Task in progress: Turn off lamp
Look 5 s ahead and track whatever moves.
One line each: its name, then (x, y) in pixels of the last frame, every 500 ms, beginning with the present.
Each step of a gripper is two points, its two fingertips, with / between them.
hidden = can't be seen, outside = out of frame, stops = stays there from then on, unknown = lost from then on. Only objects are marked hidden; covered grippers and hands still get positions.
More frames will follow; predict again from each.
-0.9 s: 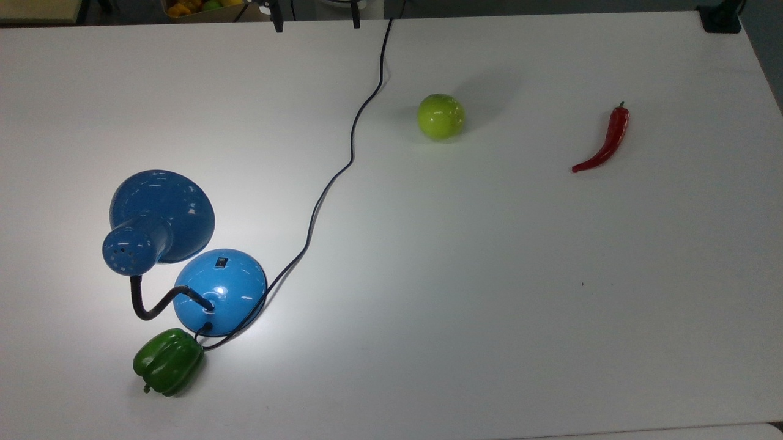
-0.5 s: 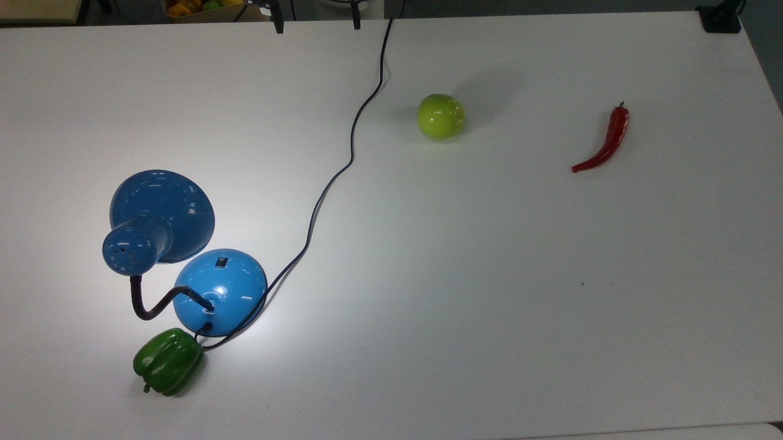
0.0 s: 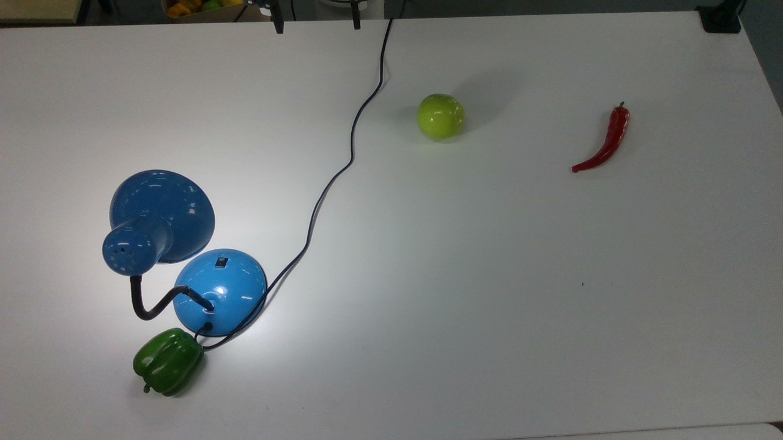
black robot gripper: (280, 32)/(357, 28) (286, 38)/(338, 33) (304, 39)/(310, 38) (286, 50)/(293, 49) (264, 73)/(271, 73) (245, 122)/(251, 122) (228, 170)/(235, 170) (218, 210)/(224, 210) (214, 236)/(220, 236) (212, 249)/(218, 249) (210, 259)/(217, 259)

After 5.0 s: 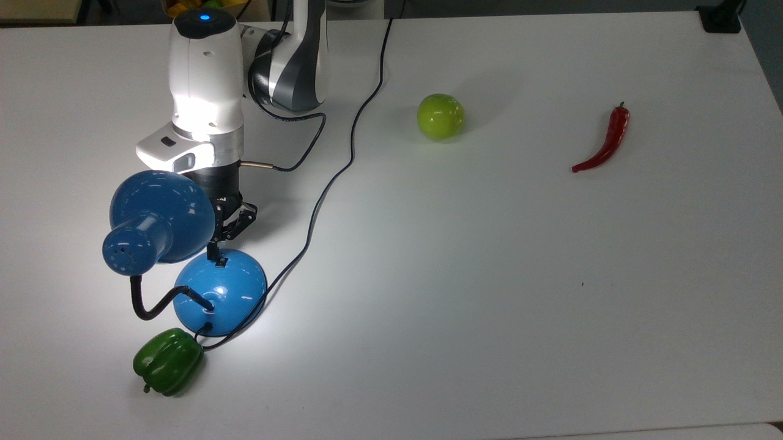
black robot gripper: (210, 259)/(217, 259) (210, 263)/(217, 263) (212, 264)/(218, 264) (214, 264)/(220, 264) (217, 264)/(222, 264) (221, 251)/(228, 251) (225, 193)/(247, 192) (218, 109)/(274, 105) outside outside (275, 21)/(354, 16)

